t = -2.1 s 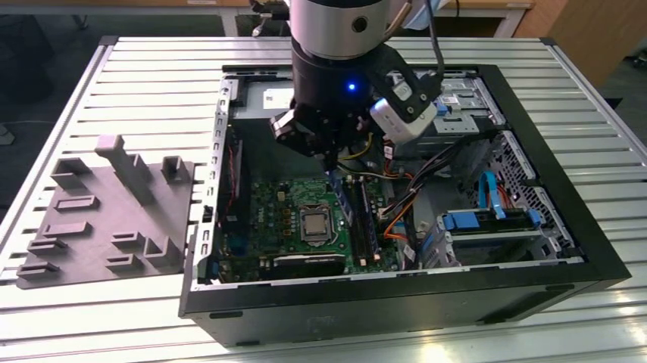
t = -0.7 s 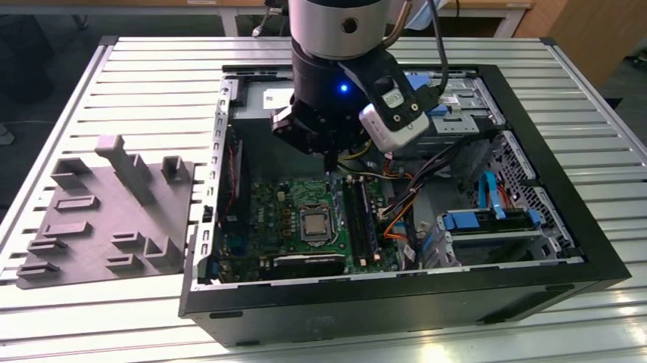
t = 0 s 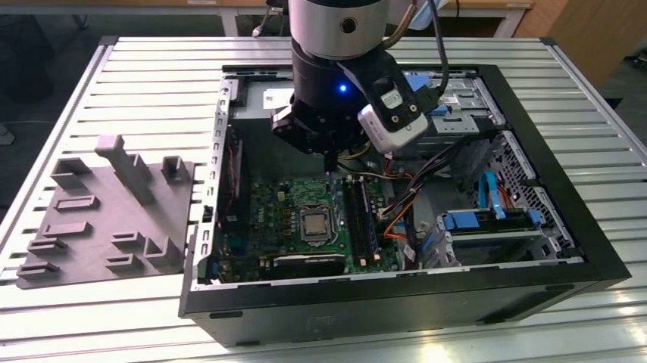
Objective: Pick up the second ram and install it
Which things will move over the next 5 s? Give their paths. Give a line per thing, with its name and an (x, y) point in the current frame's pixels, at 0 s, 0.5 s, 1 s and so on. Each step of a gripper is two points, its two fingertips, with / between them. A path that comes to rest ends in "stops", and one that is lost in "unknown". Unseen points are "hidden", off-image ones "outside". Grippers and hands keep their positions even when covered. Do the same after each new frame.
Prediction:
dark blue RAM stick: (332, 175) (335, 176) (339, 177) (344, 178) (348, 178) (349, 179) stops
gripper: (331, 169)/(330, 169) (333, 169)/(332, 169) (338, 169)/(336, 169) (343, 169)/(342, 169) (348, 169)/(346, 169) stops

